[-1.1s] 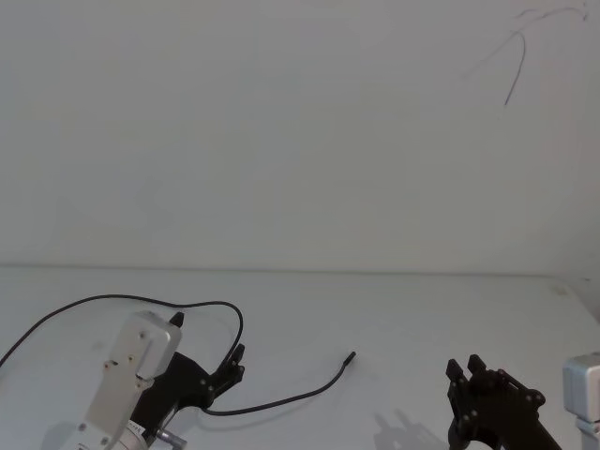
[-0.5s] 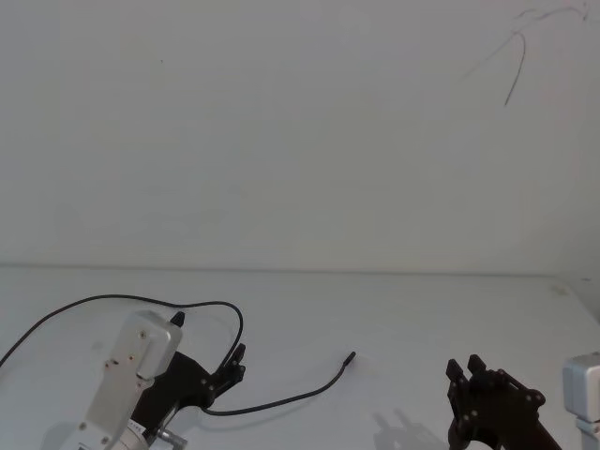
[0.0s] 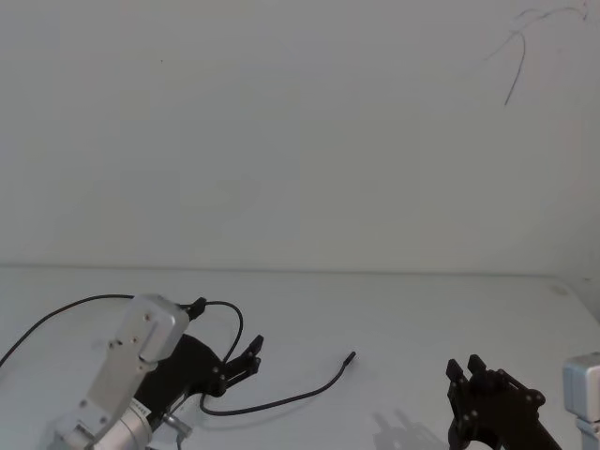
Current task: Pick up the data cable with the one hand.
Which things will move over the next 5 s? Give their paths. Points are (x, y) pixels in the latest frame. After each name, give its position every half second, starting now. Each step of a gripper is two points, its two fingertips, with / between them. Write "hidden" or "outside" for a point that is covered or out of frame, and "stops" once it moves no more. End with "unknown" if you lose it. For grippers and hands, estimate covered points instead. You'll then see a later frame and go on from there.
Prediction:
robot's left gripper: (207, 298)/(261, 337) (239, 295)/(285, 345) (265, 328)/(297, 388) (267, 366)/(290, 429) (272, 381)/(293, 443) (277, 376)/(301, 437) (278, 372)/(303, 433) (288, 376)/(306, 421) (294, 390)/(300, 405) (294, 389)/(296, 394) (297, 360)/(299, 365)

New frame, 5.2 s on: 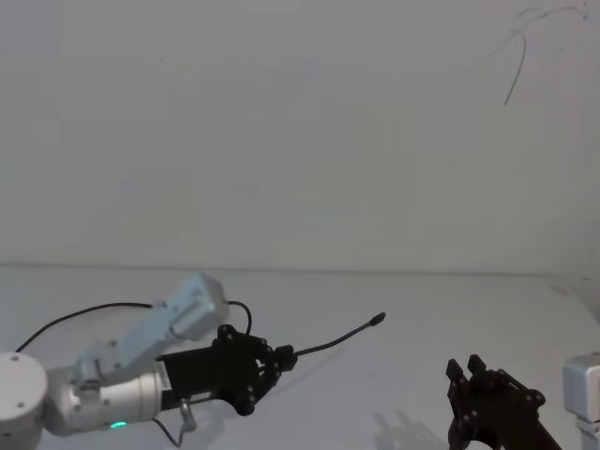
black data cable: (242, 341) (242, 352) (242, 363) (242, 370) stops
black electric screwdriver: (471, 414) (472, 400) (474, 386) (462, 358) (436, 314) (427, 304) (428, 308) (430, 311) (428, 314) (422, 317) (417, 320)
robot's left gripper: (294, 351)/(296, 356) (270, 373)/(272, 378) (253, 392)/(255, 397) (248, 398)/(250, 403) stops
robot's right gripper: (450, 363)/(467, 359) (450, 363)/(467, 359) (453, 357)/(469, 353) (452, 300)/(469, 297) (423, 258)/(440, 255) (418, 251)/(434, 249) (413, 258)/(429, 256) (416, 261)/(431, 260) (421, 265)/(436, 263) (413, 268)/(427, 267) (409, 268)/(424, 267)

